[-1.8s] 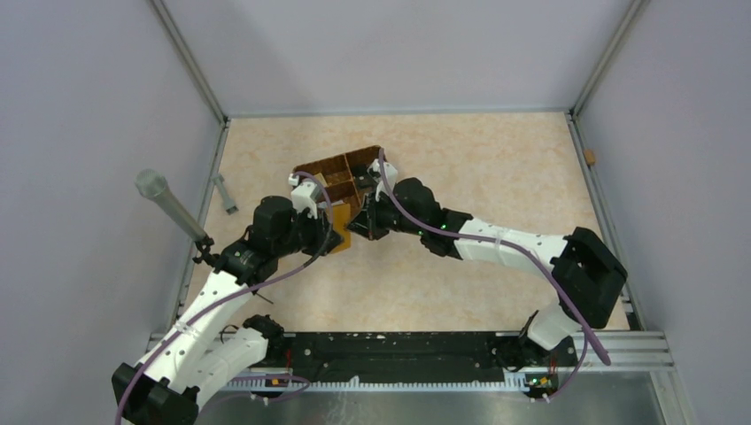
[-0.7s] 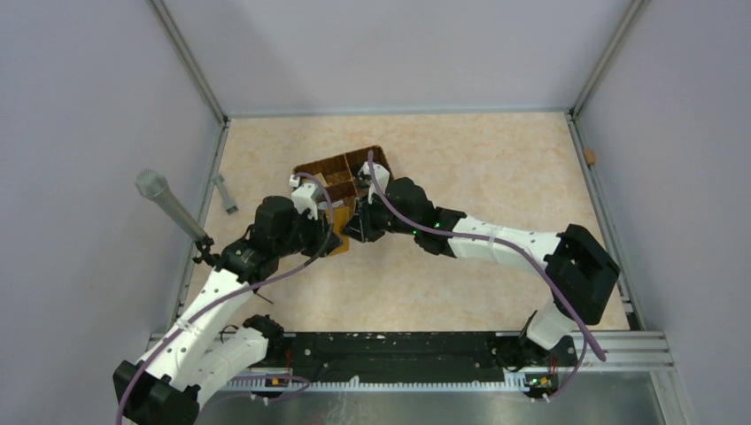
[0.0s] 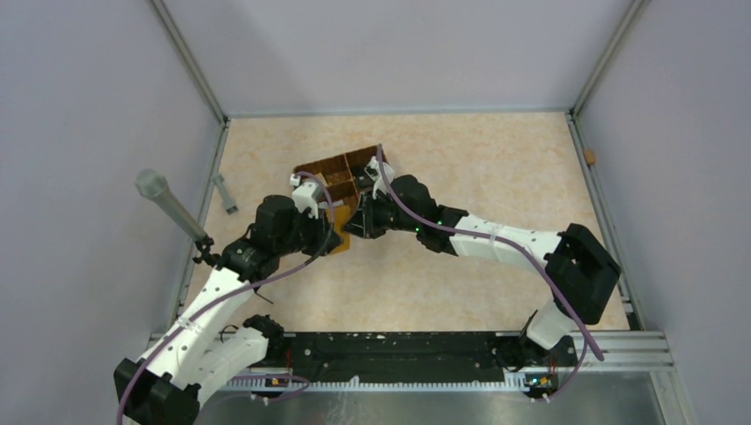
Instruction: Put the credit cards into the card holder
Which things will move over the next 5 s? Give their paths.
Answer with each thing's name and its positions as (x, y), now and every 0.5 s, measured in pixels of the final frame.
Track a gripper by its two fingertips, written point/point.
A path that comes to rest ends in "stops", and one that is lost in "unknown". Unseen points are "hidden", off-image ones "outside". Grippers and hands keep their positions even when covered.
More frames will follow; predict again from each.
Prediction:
orange card holder: (338, 229) (340, 231) (347, 228) (357, 227) (364, 232) (365, 235) (365, 234) stops
robot's left gripper: (339, 239)/(342, 240) (341, 242)/(344, 242) (346, 241)/(348, 242) (362, 233)/(364, 235) (366, 245)/(367, 247) (367, 246)/(368, 249) (368, 244)/(368, 246) stops
robot's right gripper: (342, 228)/(344, 228) (336, 229)/(336, 229) (362, 199)/(375, 194) (392, 242)/(392, 228) (388, 234)/(381, 223) (381, 232)/(375, 224) (375, 232)/(371, 226) (374, 233)/(369, 226) (373, 233)/(367, 226) (371, 232)/(367, 226) (366, 230)/(363, 225)

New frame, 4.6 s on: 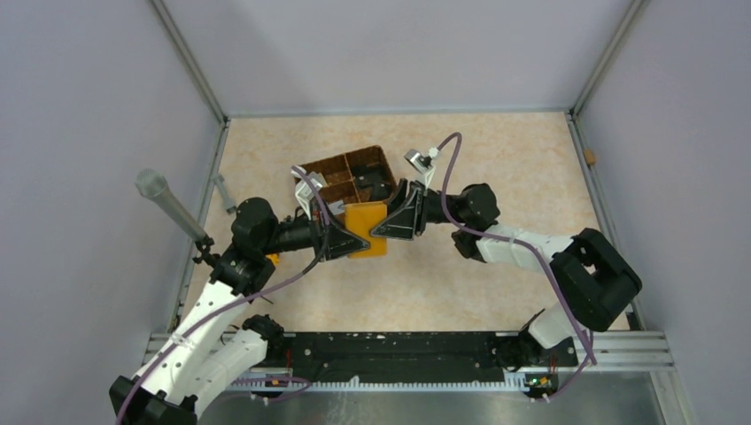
orange card holder: (366, 230) (363, 229) (360, 228) (355, 227) (349, 226) (342, 224) stops
robot's left gripper: (369, 240)/(370, 242) (369, 240)/(369, 242) (366, 235)/(367, 237) (368, 241)/(369, 242) (354, 233)/(356, 233) (347, 233)/(349, 234) stops
robot's right gripper: (369, 230)/(365, 225) (366, 229)/(364, 226) (359, 223)/(358, 220) (357, 227)/(357, 219) (360, 216)/(372, 208) (351, 219)/(361, 216) (351, 220)/(358, 218) (355, 220)/(355, 220) (351, 223)/(351, 223) stops

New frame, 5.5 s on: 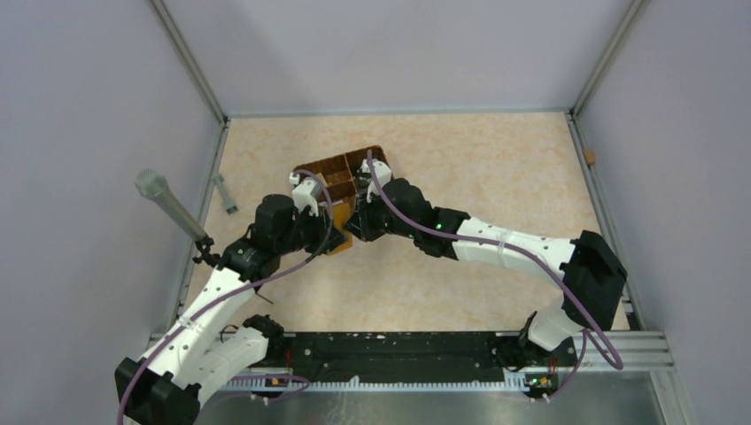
orange card holder: (339, 228) (340, 229) (342, 229) (346, 225) (350, 221) (355, 226) stops
robot's left gripper: (343, 237)/(346, 237) (344, 237)/(346, 238) (345, 239)/(347, 239) (349, 233)/(351, 234) (357, 230)/(358, 230) (365, 236)/(366, 237) stops
robot's right gripper: (343, 227)/(345, 226) (340, 227)/(343, 226) (337, 225)/(340, 224) (336, 215)/(344, 212) (382, 191)/(398, 183) (379, 227)/(382, 217) (369, 230)/(370, 224) (368, 227)/(369, 221) (371, 220)/(376, 216) (371, 220)/(378, 215) (367, 225)/(372, 220)

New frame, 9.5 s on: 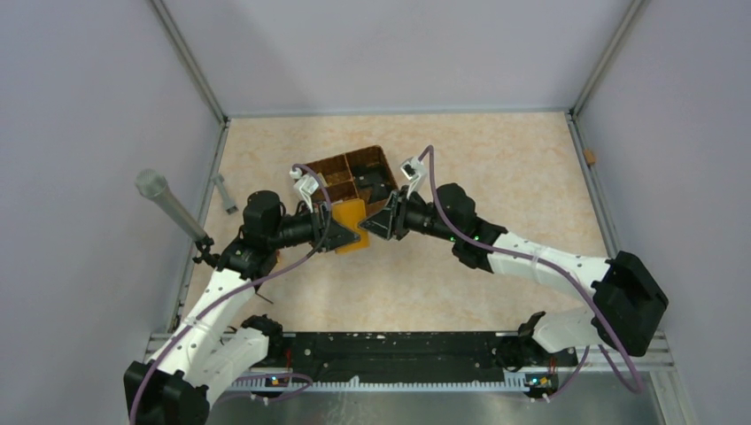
orange card holder: (349, 225) (348, 225) (347, 225) (347, 224) (355, 223) (361, 226) (366, 232) (364, 257) (364, 267) stops
robot's left gripper: (358, 235)/(360, 236) (357, 234)/(358, 235) (354, 234)/(356, 234) (353, 231)/(355, 231) (364, 232)/(365, 234) (366, 237)/(369, 242) (367, 240)/(368, 240) (367, 268)/(368, 268) (366, 280)/(368, 280) stops
robot's right gripper: (358, 224)/(363, 221) (356, 222)/(361, 220) (353, 222)/(357, 220) (356, 222)/(371, 214) (364, 222)/(370, 212) (372, 214)/(372, 214) (373, 220)/(373, 219) (383, 238)/(397, 234) (370, 263)/(384, 260) (365, 264)/(375, 261) (370, 265)/(375, 264)

